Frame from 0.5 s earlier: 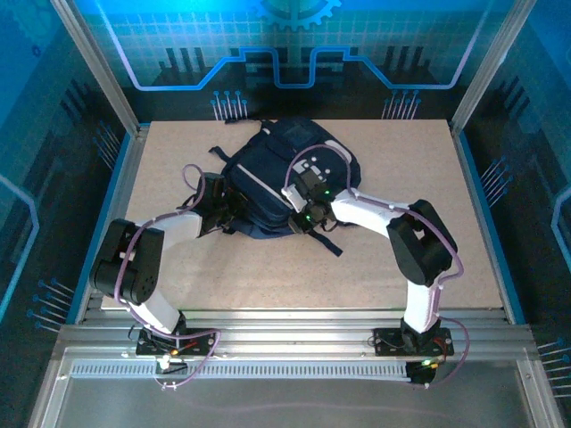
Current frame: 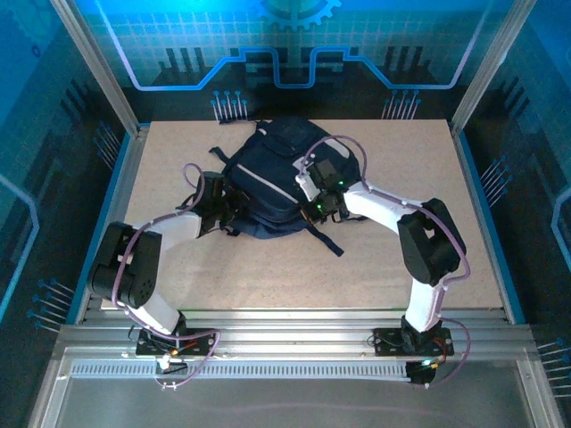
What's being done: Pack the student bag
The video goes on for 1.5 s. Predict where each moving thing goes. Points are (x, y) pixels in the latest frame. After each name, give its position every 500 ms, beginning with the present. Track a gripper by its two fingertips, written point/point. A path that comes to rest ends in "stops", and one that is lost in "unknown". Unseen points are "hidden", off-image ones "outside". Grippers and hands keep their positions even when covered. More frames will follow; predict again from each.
robot's left gripper: (244, 200)/(244, 200) (225, 197)/(245, 178) (180, 198)/(211, 191) (175, 211)/(205, 206)
robot's right gripper: (308, 213)/(309, 213) (333, 203)/(349, 200) (377, 209)/(395, 207) (375, 203)/(406, 201)

